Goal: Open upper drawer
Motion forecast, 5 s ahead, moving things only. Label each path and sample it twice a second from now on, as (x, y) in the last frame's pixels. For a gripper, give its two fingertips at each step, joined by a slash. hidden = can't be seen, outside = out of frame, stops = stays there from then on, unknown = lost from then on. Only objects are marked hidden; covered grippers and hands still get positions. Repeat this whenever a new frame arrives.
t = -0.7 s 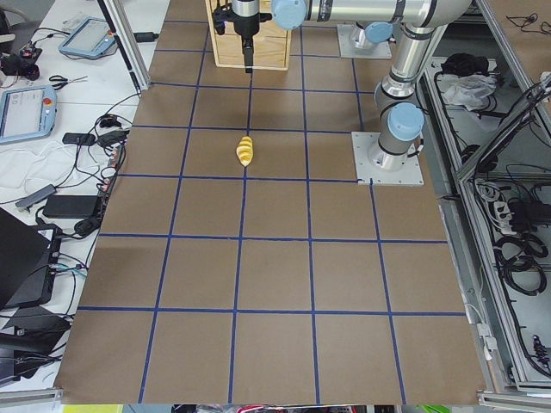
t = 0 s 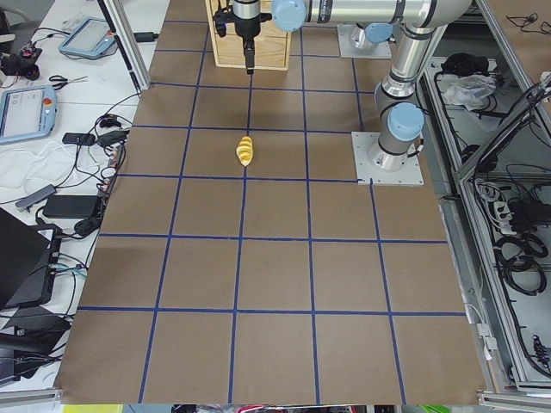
black robot gripper: (250, 74)/(250, 68) (249, 73)/(249, 67) (248, 70)/(248, 64) (247, 63)/(250, 57) (247, 56)/(251, 50) (248, 49)/(251, 44) (248, 42)/(251, 37) (249, 37)/(251, 32) (249, 39)/(251, 33) stops

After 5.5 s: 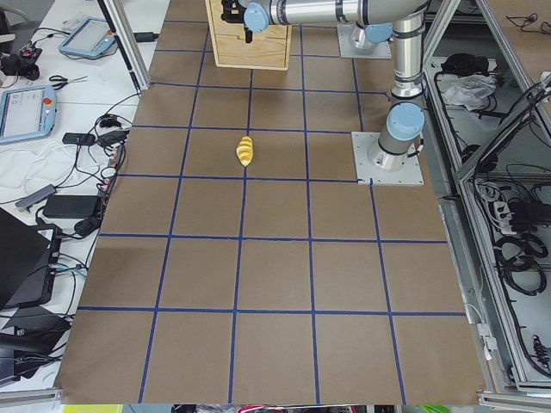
wooden drawer with black handle: (251, 10) (250, 14) (249, 17) (249, 22) (248, 27) (248, 31) (247, 34) stops
black robot gripper: (248, 43)/(249, 38) (243, 47)/(244, 42) (238, 51)/(240, 46) (235, 56)/(236, 50) (231, 61)/(232, 55) (229, 65)/(230, 59) (227, 68)/(228, 62) (227, 69)/(228, 63) (230, 64)/(231, 58) (234, 62)/(234, 56) (236, 65)/(237, 59)

